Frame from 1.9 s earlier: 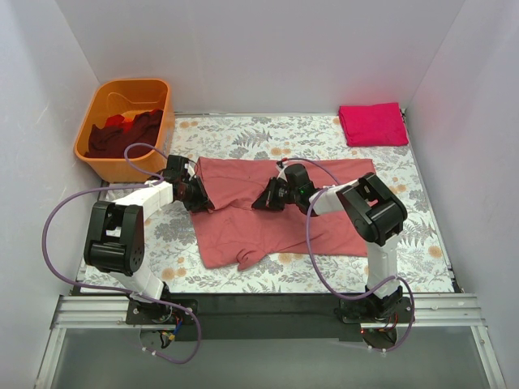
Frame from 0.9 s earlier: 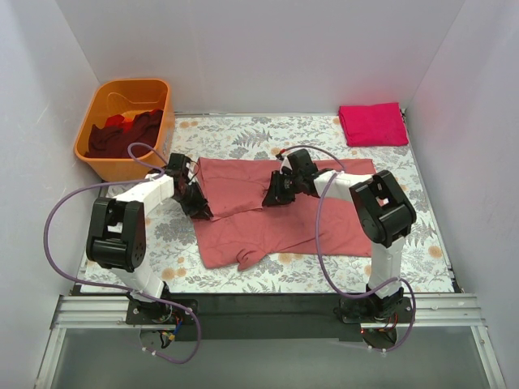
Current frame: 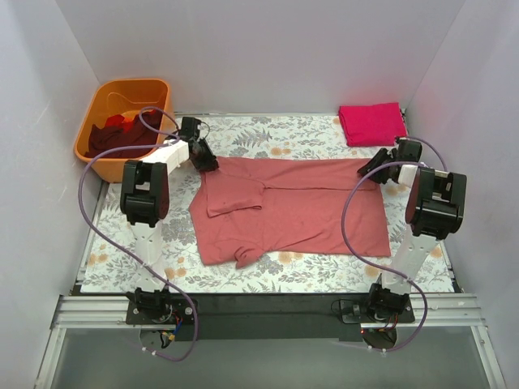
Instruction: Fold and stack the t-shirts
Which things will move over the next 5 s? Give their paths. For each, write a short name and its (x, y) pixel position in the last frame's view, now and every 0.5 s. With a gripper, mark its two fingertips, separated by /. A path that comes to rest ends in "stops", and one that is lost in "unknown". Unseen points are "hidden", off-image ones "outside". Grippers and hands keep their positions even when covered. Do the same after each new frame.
salmon-pink t-shirt: (286, 207) (289, 195) stops
robot's left gripper: (214, 169)/(218, 167) (214, 161)/(227, 152) (203, 210)/(222, 199) (201, 253)/(217, 243) (212, 247)/(222, 242) (217, 242)/(219, 241) (209, 221)/(211, 220) (191, 227)/(208, 220) (201, 260)/(222, 248) (212, 258)/(221, 252) (213, 237)/(215, 236)
robot's right gripper: (359, 171)/(362, 174) (358, 160)/(364, 165) (285, 222)/(293, 222) (256, 252)/(264, 251) (247, 247)/(256, 247) (248, 246)/(248, 246) (260, 242)/(260, 242) (265, 250)/(273, 248) (262, 256)/(272, 255) (259, 256)/(264, 257) (265, 252)/(265, 252)

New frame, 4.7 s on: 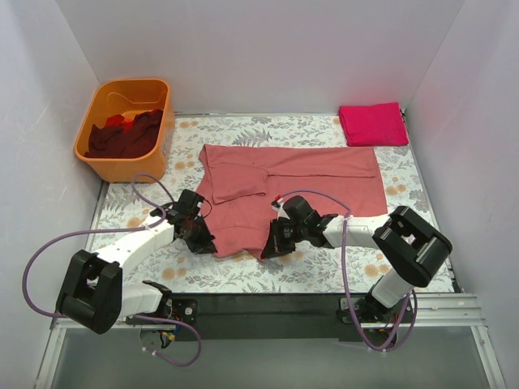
salmon-pink t-shirt: (289, 196) (288, 199) (287, 200) (287, 200) (287, 200) (286, 200) (286, 200) (286, 199) (286, 193) (286, 187) (286, 185)
robot's left gripper: (215, 251)/(217, 250) (208, 248)/(211, 246) (194, 243)/(210, 235) (201, 237)/(213, 231) (205, 232)/(207, 231) (200, 228)/(202, 227) (199, 228)/(201, 227) (198, 230)/(200, 229) (197, 207)/(199, 205) (200, 192)/(202, 191) (203, 189)/(205, 188)
robot's right gripper: (261, 256)/(261, 256) (268, 260)/(273, 259) (333, 215)/(347, 218) (358, 224)/(373, 232) (373, 232)/(388, 240) (377, 232)/(387, 240) (380, 235)/(385, 239) (387, 240)/(387, 240) (392, 215)/(392, 215) (389, 203)/(389, 203) (389, 200)/(389, 200)

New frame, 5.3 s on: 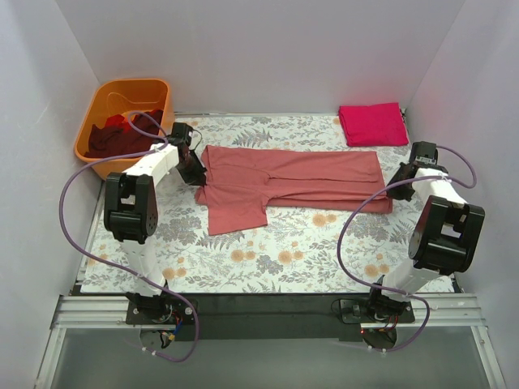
robot's left gripper: (203, 185)/(205, 184) (202, 182)/(204, 181) (186, 184)/(207, 172) (207, 230)/(224, 226) (213, 228)/(227, 226) (221, 223)/(223, 223) (231, 169)/(233, 168) (232, 150)/(234, 149) (232, 154)/(236, 153) (213, 154)/(234, 148) (202, 203)/(219, 199)
robot's right gripper: (389, 196)/(389, 196) (384, 196)/(385, 196) (364, 177)/(379, 183) (312, 208)/(326, 209) (298, 216)/(312, 216) (298, 219)/(313, 218) (303, 219)/(319, 217) (303, 201)/(314, 199) (318, 190)/(328, 190) (346, 183)/(356, 185) (344, 195)/(348, 196)

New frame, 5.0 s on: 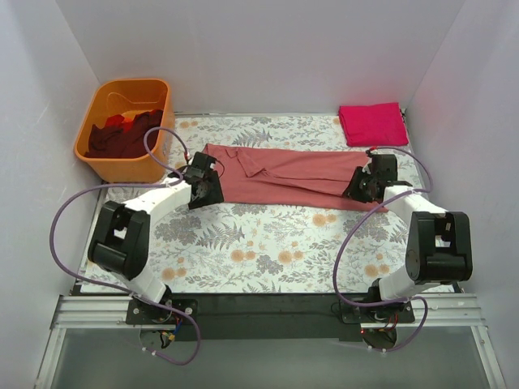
salmon-pink t-shirt: (292, 177) (292, 177) (292, 177) (292, 177) (291, 183) (289, 197) stops
robot's left gripper: (201, 205)/(218, 201) (196, 199)/(215, 194) (196, 199)/(215, 194) (203, 196)/(221, 190) (209, 192)/(220, 188) (192, 232)/(205, 225) (204, 198)/(220, 187) (215, 187)/(228, 178) stops
robot's right gripper: (344, 194)/(347, 195) (338, 197)/(341, 199) (346, 175)/(349, 177) (370, 174)/(375, 177) (379, 203)/(382, 208) (383, 217)/(385, 223) (315, 185)/(322, 188) (256, 192)/(262, 194) (248, 197)/(254, 199) (244, 196)/(249, 199) (242, 199)/(247, 202)

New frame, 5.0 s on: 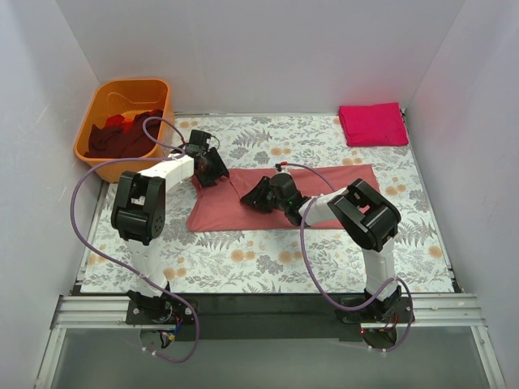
robot's left gripper: (215, 183)/(227, 176) (215, 182)/(227, 175) (219, 176)/(225, 172) (218, 179)/(225, 174) (220, 177)/(222, 176) (217, 171)/(218, 170) (215, 171)/(216, 170) (212, 183)/(214, 182) (208, 184)/(210, 184) (208, 189)/(210, 188) (209, 193)/(211, 192)
robot's right gripper: (242, 199)/(247, 202) (243, 198)/(243, 198) (243, 199)/(243, 199) (243, 199)/(243, 199) (243, 199)/(243, 199) (245, 197)/(245, 197) (252, 202)/(252, 202) (251, 205)/(251, 205) (252, 209)/(252, 209) (254, 204)/(254, 204) (256, 208)/(256, 208)

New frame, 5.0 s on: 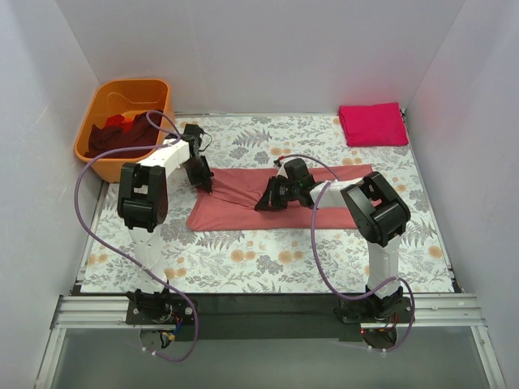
salmon-pink t-shirt: (286, 199) (286, 199) (286, 199) (286, 196) (286, 195) (286, 197) (285, 206) (285, 211) (289, 206) (299, 197) (308, 192)
robot's left gripper: (209, 192)/(211, 191) (203, 182)/(210, 178) (214, 180)/(216, 178) (217, 183)/(219, 182) (209, 173)/(220, 167) (212, 208)/(223, 202) (218, 176)/(230, 172) (203, 153)/(227, 146) (181, 183)/(206, 174) (186, 197)/(210, 188) (191, 202)/(215, 193)
robot's right gripper: (256, 207)/(256, 207) (259, 191)/(265, 192) (248, 188)/(250, 188) (263, 187)/(266, 188) (293, 182)/(301, 182) (320, 211)/(332, 210) (287, 264)/(298, 258) (253, 204)/(260, 200) (235, 194)/(240, 192) (270, 153)/(276, 155) (291, 176)/(297, 176)

